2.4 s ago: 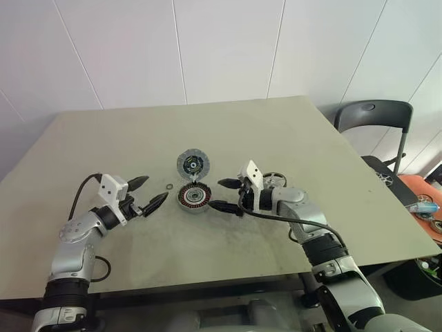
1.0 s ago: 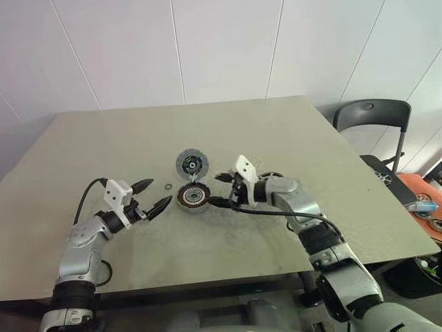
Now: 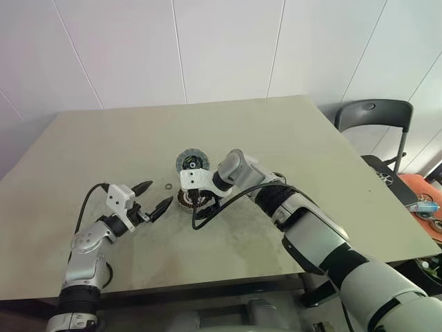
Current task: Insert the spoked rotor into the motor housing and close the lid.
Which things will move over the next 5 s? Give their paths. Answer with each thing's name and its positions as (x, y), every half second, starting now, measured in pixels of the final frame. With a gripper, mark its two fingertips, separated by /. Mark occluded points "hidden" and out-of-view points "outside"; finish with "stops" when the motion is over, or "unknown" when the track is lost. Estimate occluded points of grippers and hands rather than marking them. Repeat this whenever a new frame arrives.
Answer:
motor housing with copper coils: (194, 197) (194, 198) (191, 198) (196, 204) (202, 211) stops
round gray lid with circuit board: (193, 165) (193, 165) (189, 165) (193, 170) (197, 176) (192, 178) stops
left gripper: (153, 181)/(173, 196) (153, 181)/(173, 196) (153, 181)/(174, 196) (153, 179)/(174, 195) (153, 178)/(174, 194) (144, 175)/(167, 189) (144, 171)/(167, 182) (132, 175)/(158, 179) (155, 176)/(176, 186) (161, 178)/(182, 189) (165, 180)/(186, 191)
right gripper: (193, 191)/(196, 217) (193, 192)/(197, 219) (191, 191)/(193, 214) (199, 195)/(201, 218) (205, 201)/(208, 226) (195, 175)/(193, 201) (193, 155)/(188, 178) (193, 156)/(186, 179) (194, 157)/(187, 180) (196, 158)/(188, 180) (196, 160)/(189, 182)

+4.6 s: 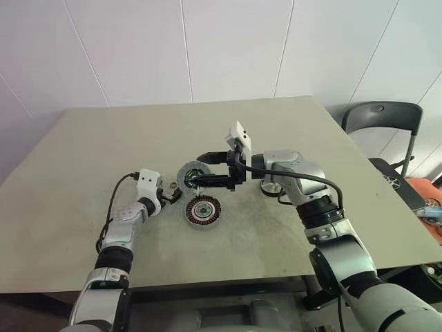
small metal ring: (173, 185) (173, 185) (173, 185) (173, 185) (177, 183) (176, 160) (182, 166) (194, 192) (204, 199) (207, 207) (207, 207)
left gripper: (161, 179)/(182, 189) (165, 180)/(186, 191) (164, 180)/(185, 192) (171, 183)/(175, 185) (175, 181)/(179, 184) (174, 158)/(178, 160) (180, 164)/(182, 168) (193, 189)/(195, 193) (203, 196)/(205, 201) (205, 204)/(207, 208) (205, 204)/(207, 208)
right gripper: (196, 158)/(189, 181) (196, 160)/(189, 182) (197, 161)/(189, 183) (197, 161)/(189, 183) (197, 161)/(189, 184) (197, 163)/(189, 185) (207, 174)/(200, 197) (213, 178)/(208, 201) (216, 183)/(211, 205) stops

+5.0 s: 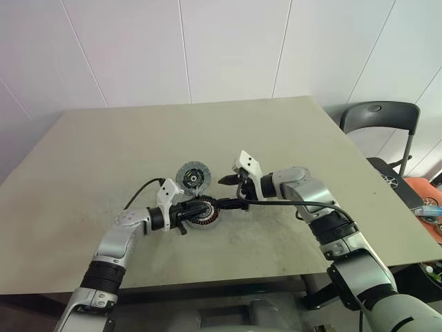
left gripper: (205, 204)/(207, 208) (203, 205)/(206, 209) (203, 204)/(206, 209) (202, 202)/(207, 210) (200, 198)/(209, 210) (195, 182)/(207, 195) (181, 172)/(195, 185) (171, 165)/(184, 176) (175, 163)/(189, 175) (181, 169)/(193, 182) (189, 175)/(202, 187)
right gripper: (218, 182)/(211, 204) (217, 182)/(211, 204) (216, 182)/(210, 204) (216, 182)/(209, 204) (216, 182)/(209, 204) (214, 184)/(208, 205) (205, 197)/(202, 208) (198, 207)/(198, 211) (217, 198)/(218, 202) (228, 167)/(229, 170) (307, 164)/(307, 167)

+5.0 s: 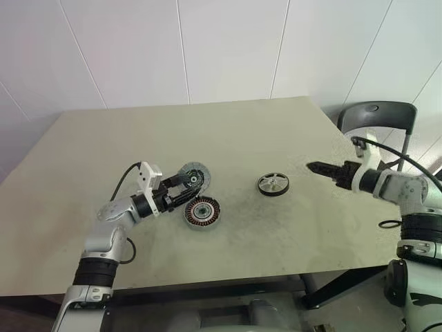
round gray lid with circuit board: (193, 178) (195, 178) (194, 178) (192, 179) (193, 178) (193, 178) (192, 179) (188, 181) stops
spoked rotor: (274, 185) (274, 185) (270, 181) (234, 182) (194, 208) (196, 208) (197, 210) (197, 210) (198, 210) stops
left gripper: (189, 175)/(202, 187) (186, 183)/(198, 198) (166, 203)/(177, 217) (155, 203)/(167, 217) (158, 199)/(171, 212) (159, 199)/(172, 213) (160, 201)/(173, 214) (161, 201)/(173, 215) (161, 199)/(173, 213) (163, 197)/(174, 211) (167, 197)/(179, 210)
right gripper: (307, 164)/(307, 167) (278, 173)/(281, 177) (275, 175)/(278, 179) (241, 176)/(245, 180) (201, 200)/(204, 204) (202, 200)/(204, 204) (203, 199)/(206, 204) (203, 189)/(206, 194) (201, 186)/(203, 190) (191, 191)/(193, 195) (205, 189)/(203, 197)

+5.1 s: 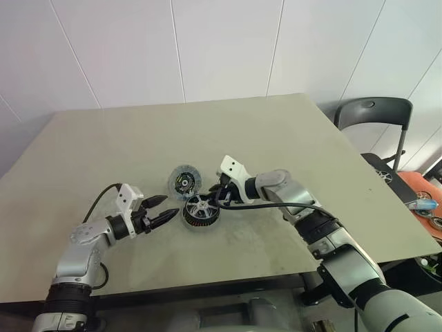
round gray lid with circuit board: (185, 182) (189, 180) (187, 180) (187, 180) (189, 180) (189, 180) (188, 181) (188, 181) (190, 180) (198, 176) (207, 175)
left gripper: (168, 196)/(180, 210) (178, 192)/(191, 205) (166, 200)/(178, 214) (157, 208)/(169, 222) (151, 213)/(162, 226) (155, 209)/(166, 223) (161, 204)/(172, 219) (165, 202)/(177, 217) (165, 203)/(177, 217) stops
right gripper: (209, 189)/(207, 197) (191, 196)/(188, 201) (192, 201)/(190, 206) (189, 201)/(187, 206) (188, 201)/(186, 205) (191, 199)/(189, 203) (195, 203)/(193, 211) (203, 197)/(202, 218) (207, 202)/(210, 229) (207, 201)/(210, 221) (203, 199)/(206, 217)

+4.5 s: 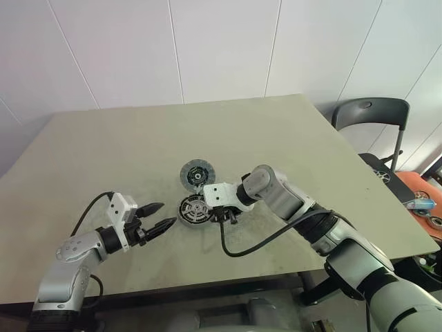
motor housing with copper coils: (196, 212) (198, 208) (200, 205) stops
round gray lid with circuit board: (198, 176) (207, 175) (217, 175) (220, 174) (220, 174) (216, 176) (206, 184) (197, 194) stops
spoked rotor: (196, 210) (198, 206) (200, 203) (201, 201) (200, 201) (201, 201) (201, 201) (201, 201) hidden hidden hidden
left gripper: (165, 204)/(177, 218) (163, 205)/(175, 219) (162, 206)/(173, 220) (161, 206)/(172, 220) (162, 205)/(173, 219) (160, 206)/(172, 220) (159, 208)/(171, 222) stops
right gripper: (207, 201)/(210, 221) (203, 199)/(206, 217) (200, 196)/(201, 214) (209, 175)/(210, 185) (254, 131)/(256, 137) (223, 166)/(225, 170) (214, 181)/(214, 185) (200, 192)/(198, 200) (193, 187)/(188, 204) (196, 188)/(188, 205) (198, 188)/(189, 202)

